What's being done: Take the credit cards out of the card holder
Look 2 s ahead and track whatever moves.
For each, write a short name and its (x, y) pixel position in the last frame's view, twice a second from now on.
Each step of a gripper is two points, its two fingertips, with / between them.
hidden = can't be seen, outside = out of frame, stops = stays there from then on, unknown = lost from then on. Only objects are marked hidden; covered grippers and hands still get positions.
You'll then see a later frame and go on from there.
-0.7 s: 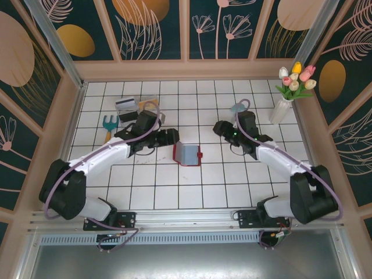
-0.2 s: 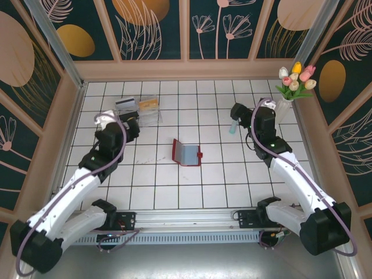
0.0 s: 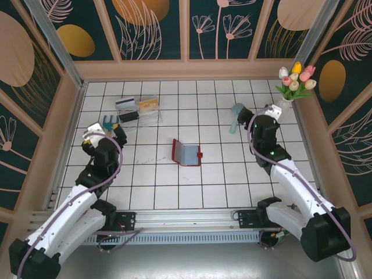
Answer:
robot's left gripper: (92, 137)/(114, 127) (80, 145)/(99, 132) (87, 142)/(107, 133) (97, 132)/(118, 128) (95, 129)/(116, 124)
robot's right gripper: (248, 109)/(267, 119) (260, 124)/(280, 134) (256, 128)/(276, 135) (254, 125)/(274, 130) (254, 126)/(274, 130)

